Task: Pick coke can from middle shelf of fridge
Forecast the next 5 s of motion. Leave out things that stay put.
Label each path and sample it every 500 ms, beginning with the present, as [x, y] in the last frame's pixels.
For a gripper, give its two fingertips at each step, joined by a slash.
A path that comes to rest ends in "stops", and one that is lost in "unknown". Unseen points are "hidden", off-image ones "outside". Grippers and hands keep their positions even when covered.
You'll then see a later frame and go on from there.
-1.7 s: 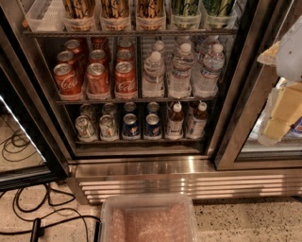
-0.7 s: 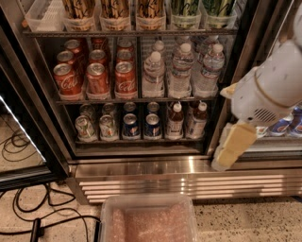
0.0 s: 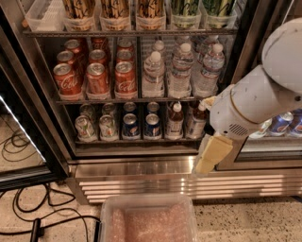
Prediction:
robot gripper: [195, 175]/[202, 102] [172, 173]/[186, 103] [148, 172]/[170, 104] [138, 164]/[161, 99] [121, 161]/[152, 101] [102, 161]/[142, 107] [93, 150]/[143, 104] [92, 136]/[149, 100] [92, 127]/[155, 100] [93, 124]/[157, 98] [94, 120]/[154, 97]

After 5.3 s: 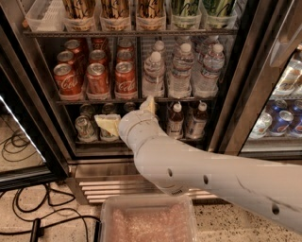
robot gripper: [95, 117]/[151, 96] [102, 107]/[139, 90] [99, 108]/[139, 88] [95, 107]/[140, 87] [93, 103]/[138, 86] [96, 100]/[136, 86] [98, 97]/[134, 85] [97, 93]/[134, 81] [98, 91]/[134, 80] [102, 86]/[136, 78] [108, 79]/[138, 73]

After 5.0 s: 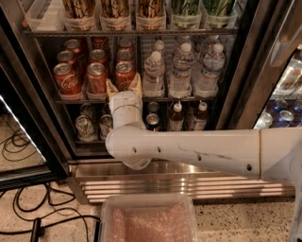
red coke can: [126, 79] [126, 79] [126, 79] [125, 79] [124, 79] [124, 79] [124, 80] [125, 81] [126, 84] [126, 88] [127, 92]
red coke can: [126, 66] [126, 66] [126, 66] [126, 66] [126, 66] [126, 66] [126, 66] [126, 69] [125, 73] [125, 76] [125, 79]
red coke can: [126, 55] [126, 55] [126, 55] [126, 55] [126, 55] [126, 55] [126, 55] [126, 58] [126, 60] [125, 63] [125, 66]
robot gripper: [108, 79]/[138, 73] [109, 78]/[138, 72] [110, 76]/[138, 69] [111, 76]/[137, 69] [111, 77]/[135, 70] [111, 77]/[136, 70] [111, 77]/[136, 70] [111, 77]/[138, 71] [111, 79]/[139, 73] [110, 82]/[139, 76] [110, 86]/[140, 78]

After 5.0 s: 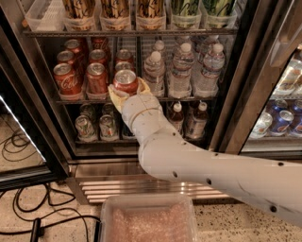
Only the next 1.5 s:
red coke can: [127, 92] [132, 103] [136, 110] [138, 114]
robot gripper: [110, 86]/[140, 78] [115, 97]/[146, 89] [120, 105]/[150, 96] [123, 110]/[153, 100]

